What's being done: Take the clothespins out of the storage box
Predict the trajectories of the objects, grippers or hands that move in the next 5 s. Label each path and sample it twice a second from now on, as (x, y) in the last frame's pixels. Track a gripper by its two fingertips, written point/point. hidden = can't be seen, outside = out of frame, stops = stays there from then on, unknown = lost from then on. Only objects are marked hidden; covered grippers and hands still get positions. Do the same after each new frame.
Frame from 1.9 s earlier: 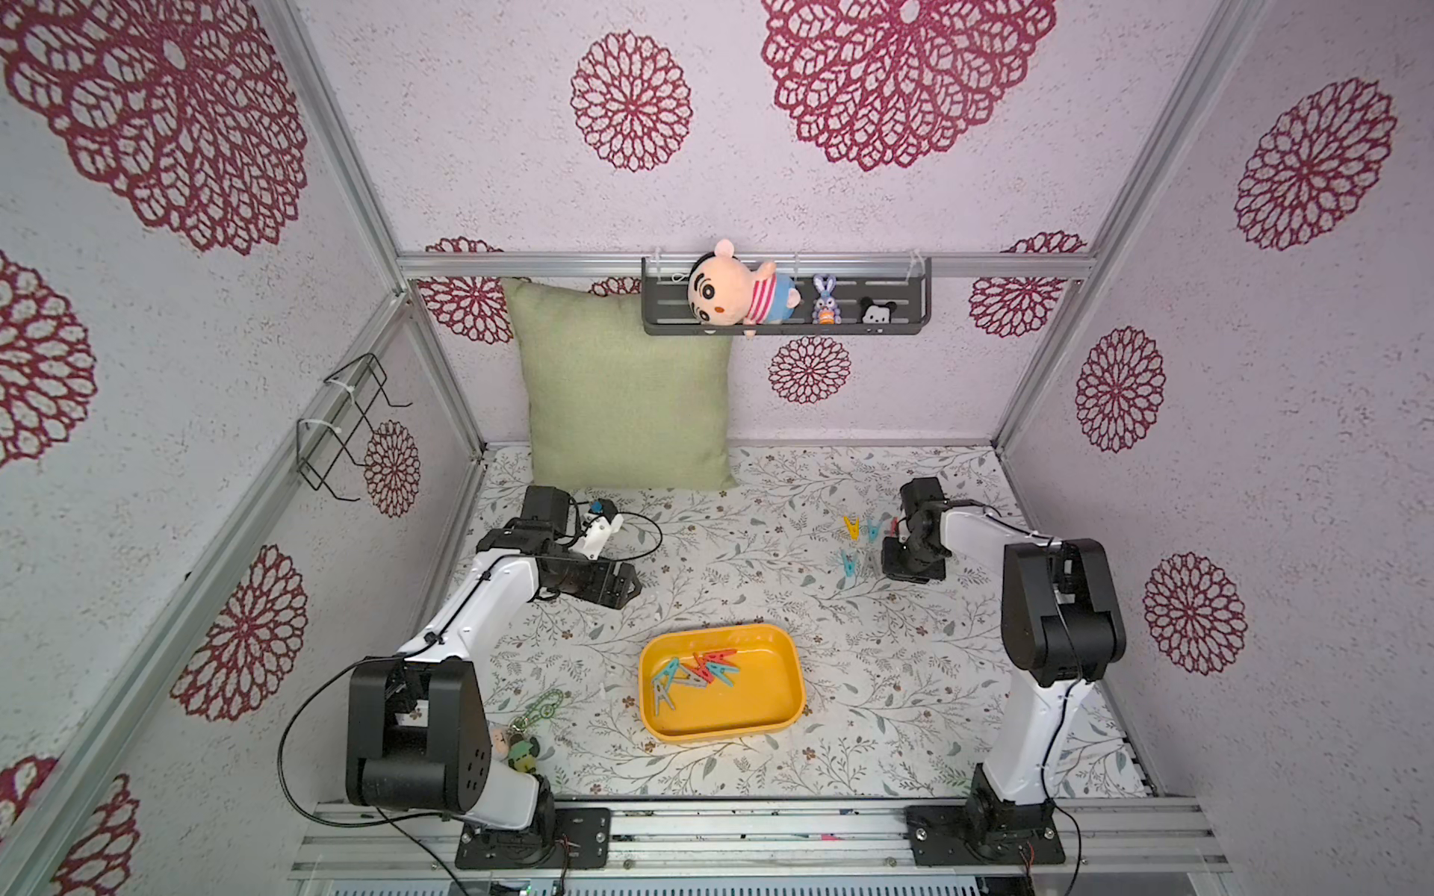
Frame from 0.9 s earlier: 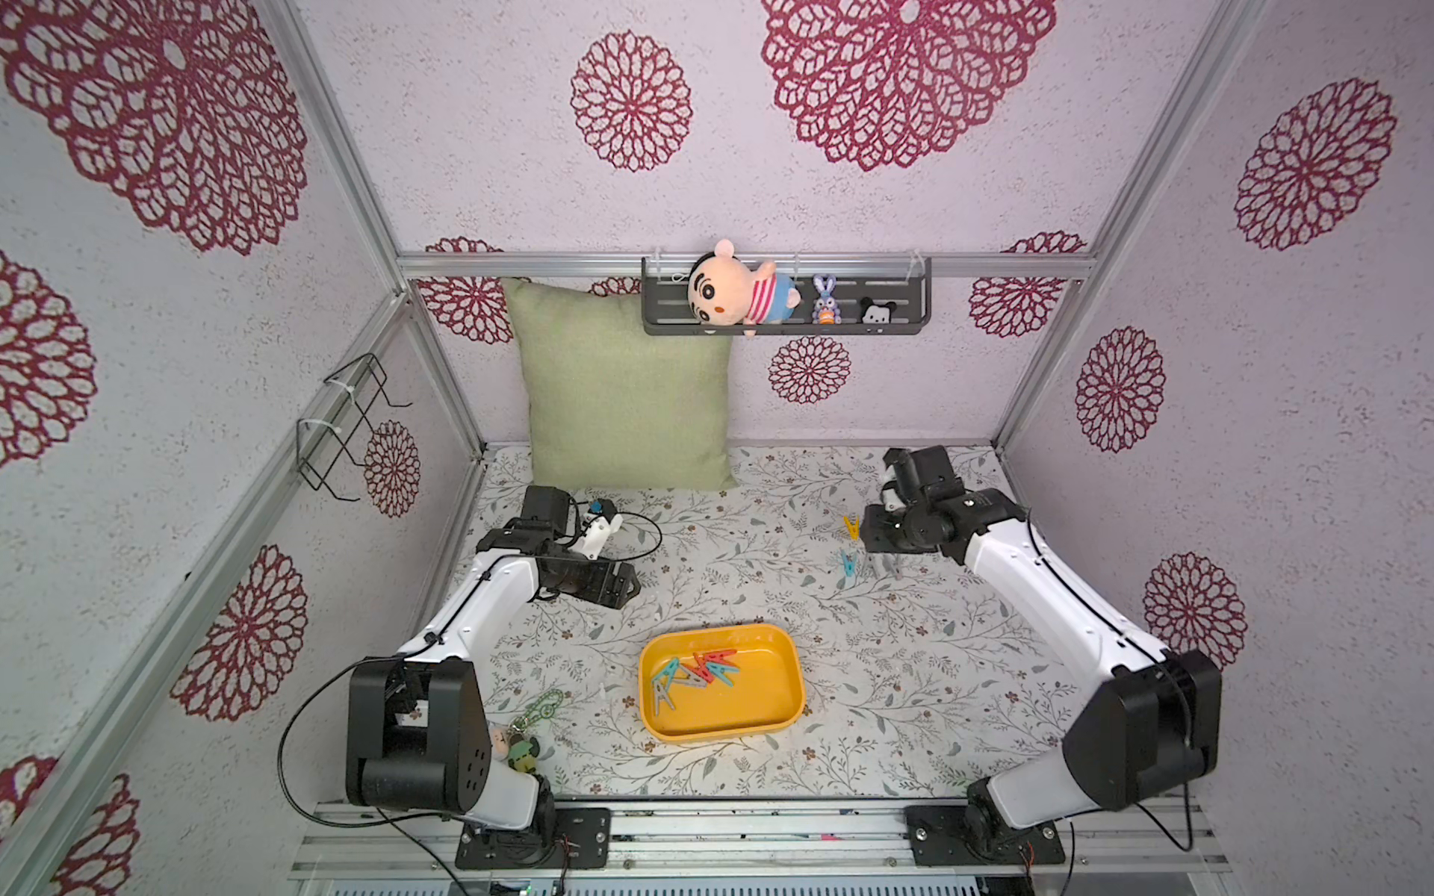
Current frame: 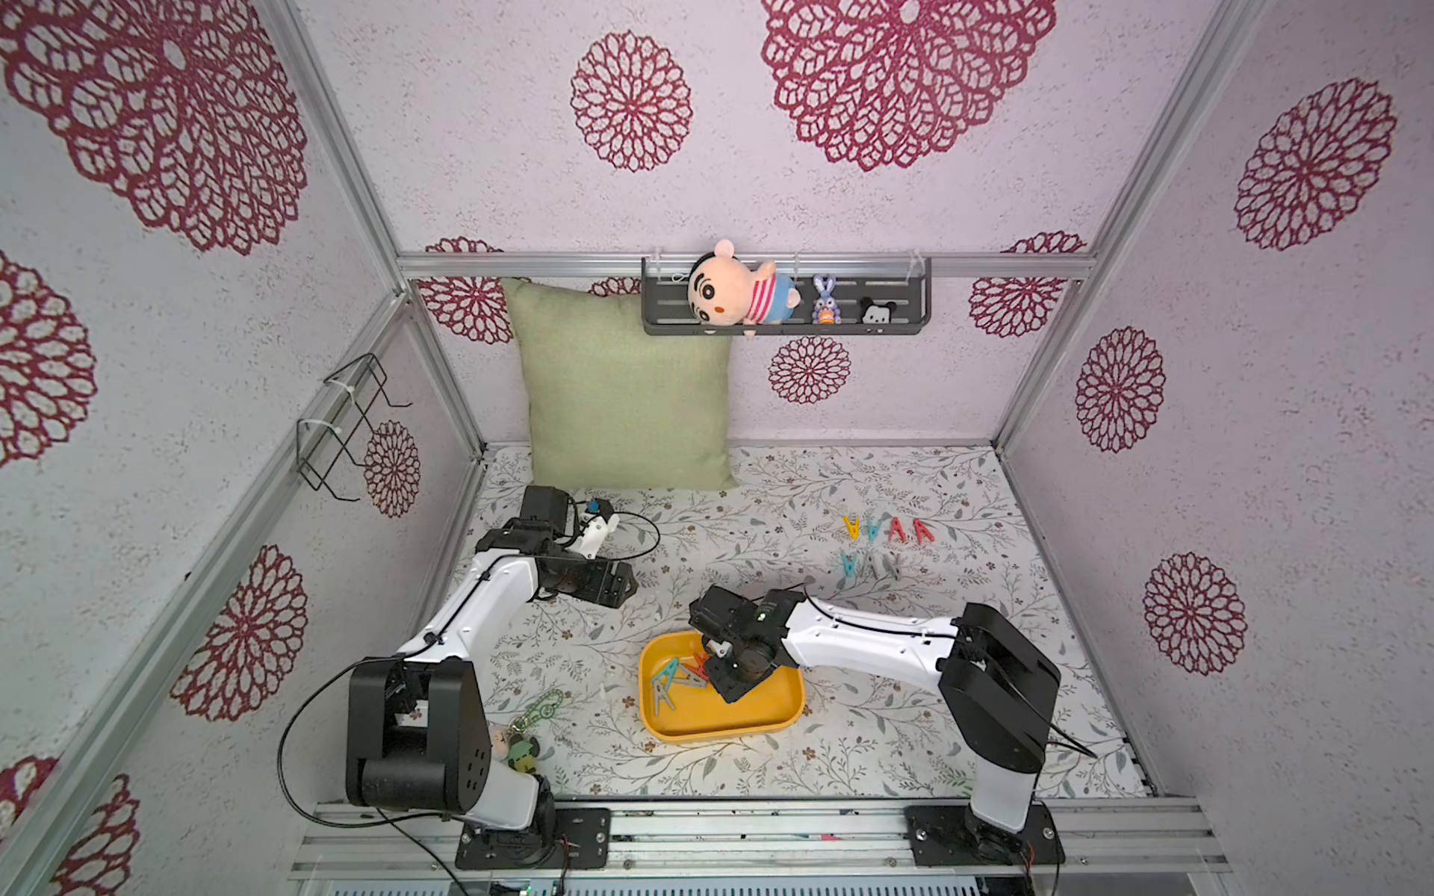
robot's right gripper: (722, 685)/(736, 675) (721, 690)/(734, 681) (721, 682)/(726, 678) (725, 679)/(727, 677) (752, 629)/(755, 628) (875, 601)/(878, 601) (927, 598)/(929, 599) (926, 585)/(928, 586) (921, 572)/(923, 573) (914, 572)/(926, 574) (909, 546)/(926, 548)

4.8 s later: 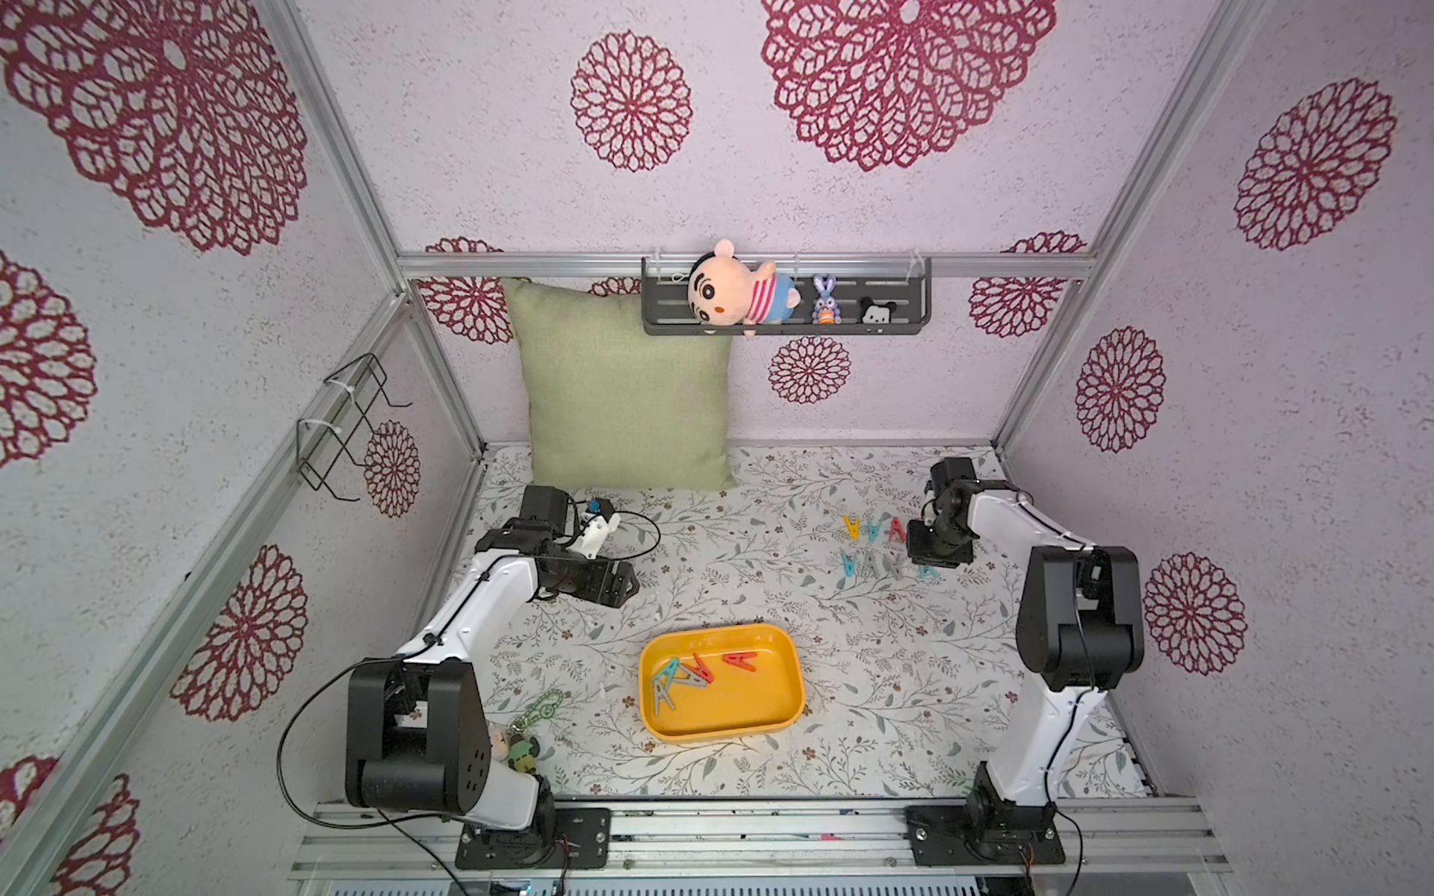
robot's right gripper: (913, 560)/(928, 562) (830, 544)/(846, 541) (742, 656)/(755, 644) (740, 675)/(752, 662) (740, 676)/(751, 664) (741, 678)/(750, 666) (742, 672)/(744, 670) (738, 634)/(740, 633) (818, 598)/(820, 598) (837, 609)/(839, 610) (848, 610)/(850, 611)

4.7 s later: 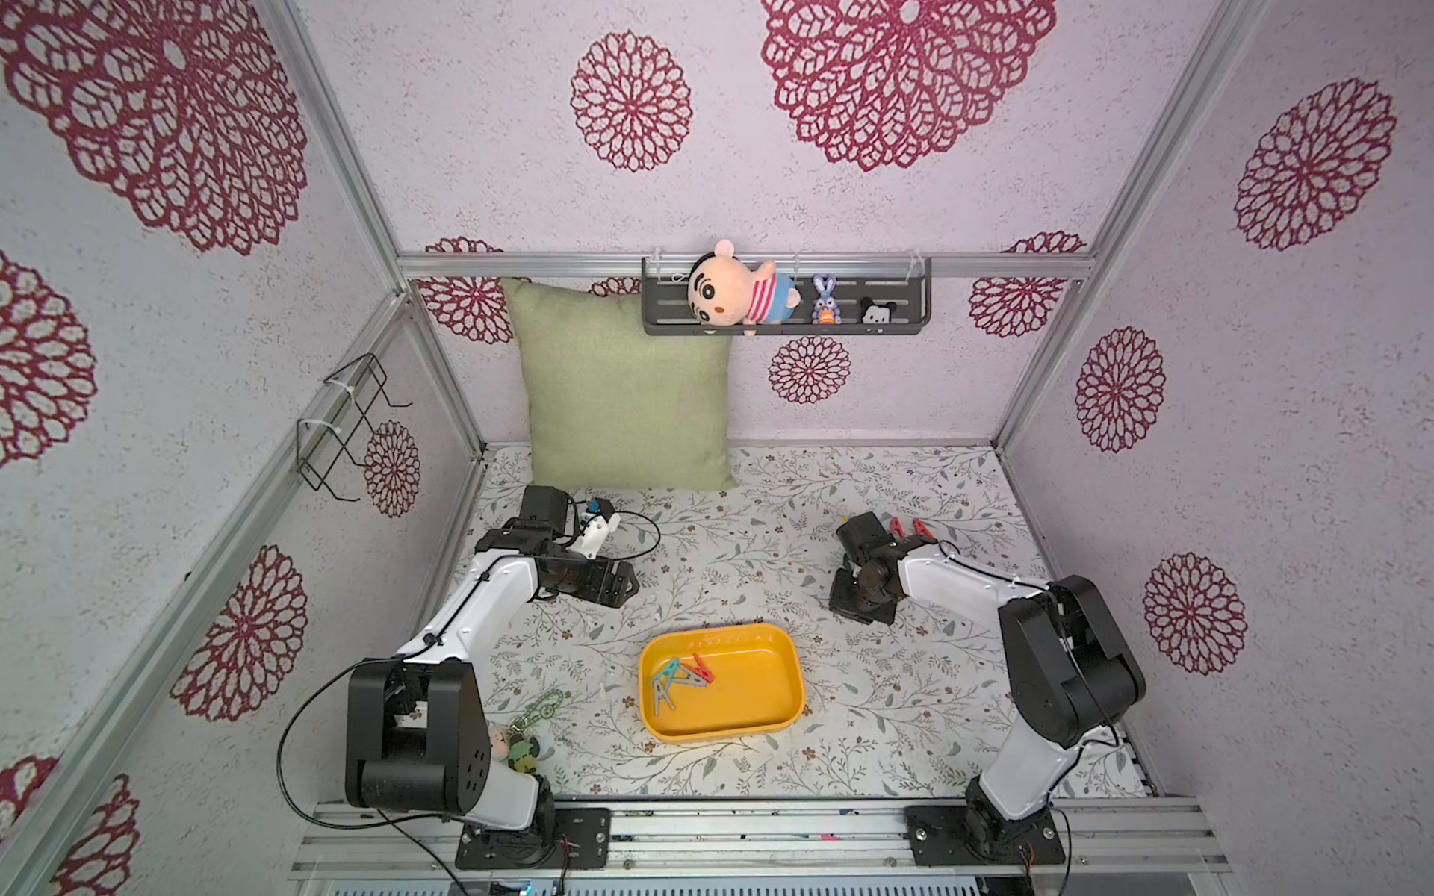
robot's right gripper: (845, 611)/(848, 612) (848, 608)/(850, 609) (840, 604)/(855, 609) (839, 567)/(861, 575) (772, 577)/(793, 577) (695, 673)/(710, 662) (668, 676)/(678, 665) (673, 678)/(681, 666) (676, 685)/(684, 672) stops

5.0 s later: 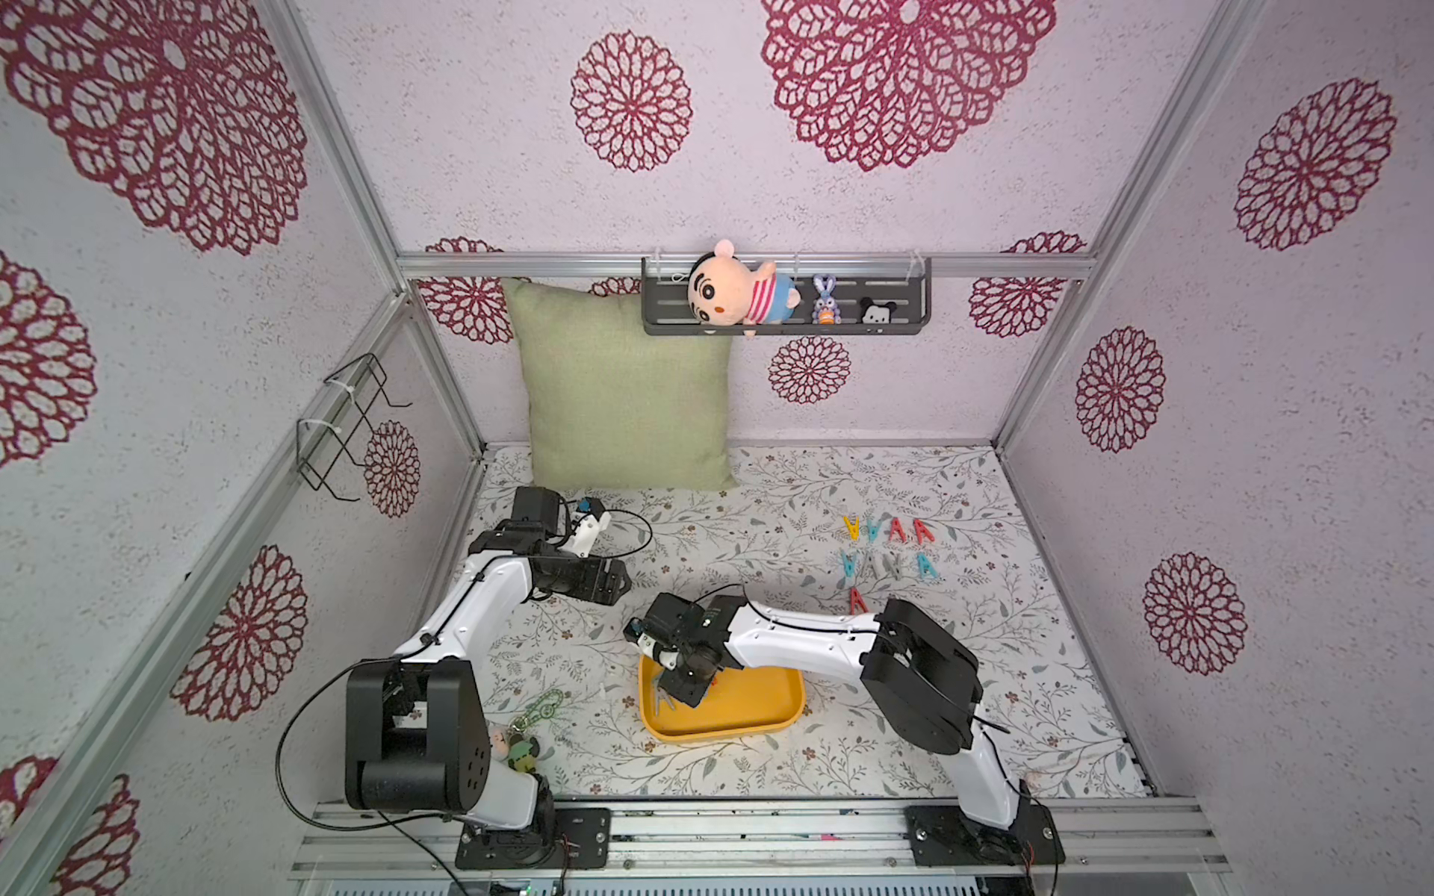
robot's right gripper: (680, 683)/(682, 681) (675, 664)/(677, 662) (747, 591)/(750, 590) (875, 590)/(878, 590) (890, 603)/(893, 603) (878, 601)/(881, 601) (864, 597)/(866, 597) (863, 596)/(865, 596) (865, 596)/(868, 596) (864, 596)/(869, 596) (863, 585)/(875, 585)

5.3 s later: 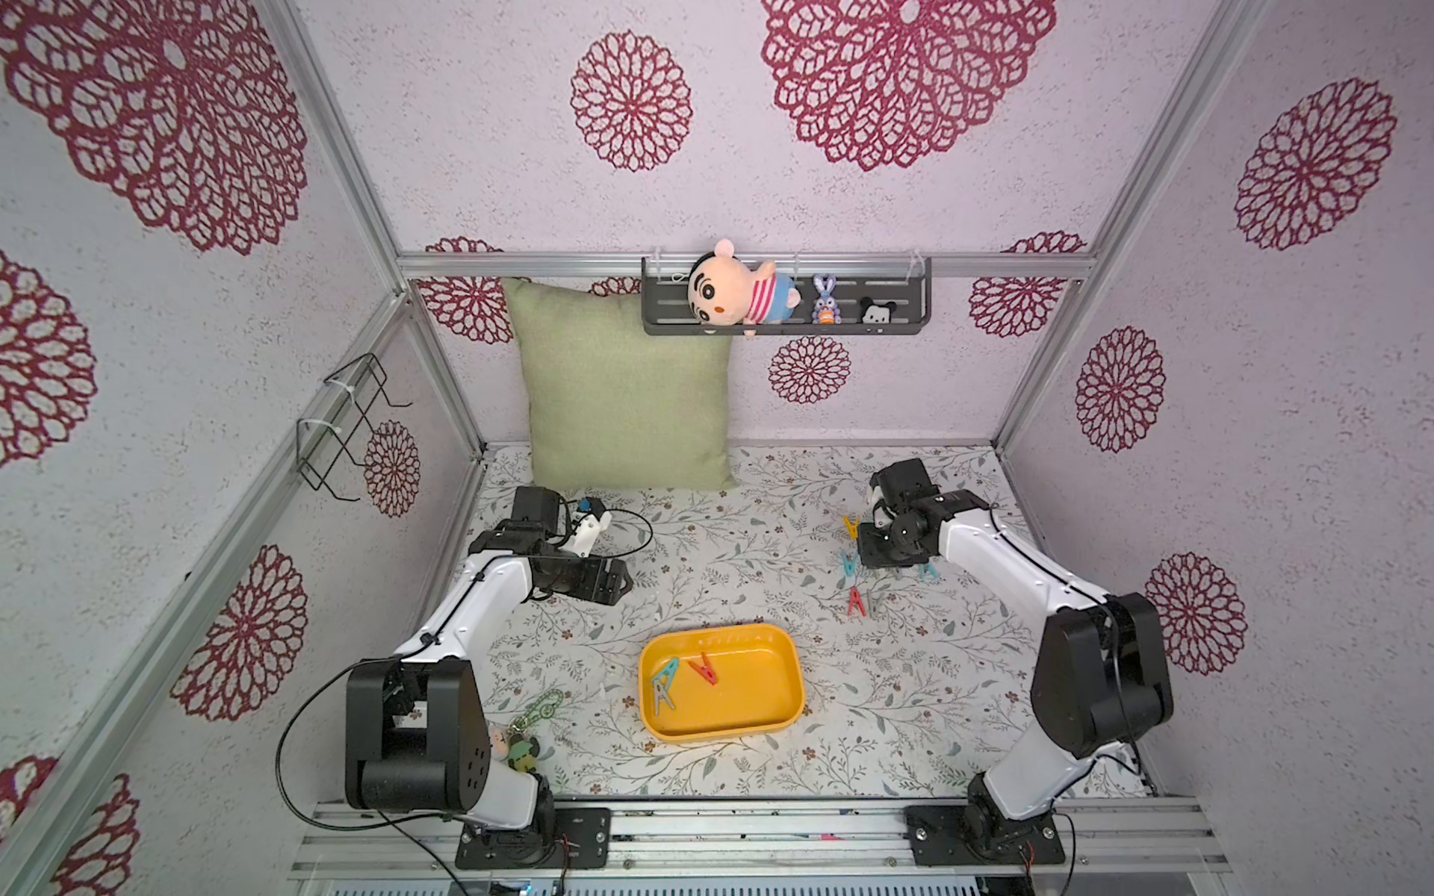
red clothespin: (704, 670) (704, 670) (704, 670) hidden hidden hidden hidden hidden hidden (911, 613) (904, 610)
robot's right gripper: (861, 557)/(875, 556) (740, 608)/(754, 601) (709, 663)/(720, 657) (702, 661)/(713, 657) (702, 663)/(712, 659) (704, 663)/(709, 662) (702, 656)/(704, 655) (766, 589)/(768, 589) (909, 589)/(911, 590) stops

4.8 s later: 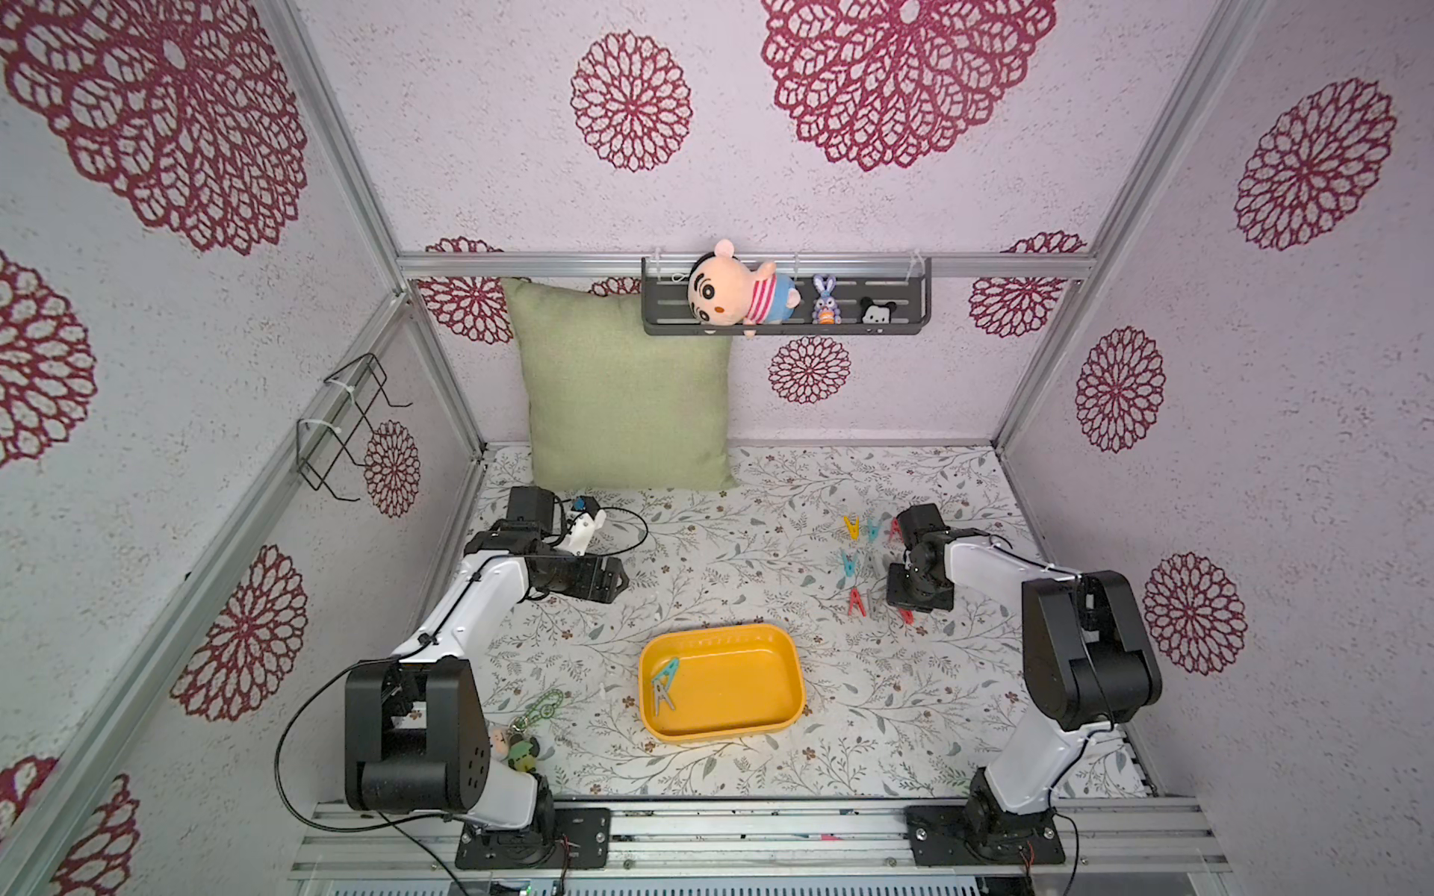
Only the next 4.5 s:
robot's right gripper: (908, 602)/(910, 603) (904, 596)/(906, 596) (903, 595)/(907, 596) (904, 588)/(915, 590) (825, 535)/(838, 535) (705, 640)/(718, 639) (663, 660)/(677, 661) (658, 671)/(672, 672) stops

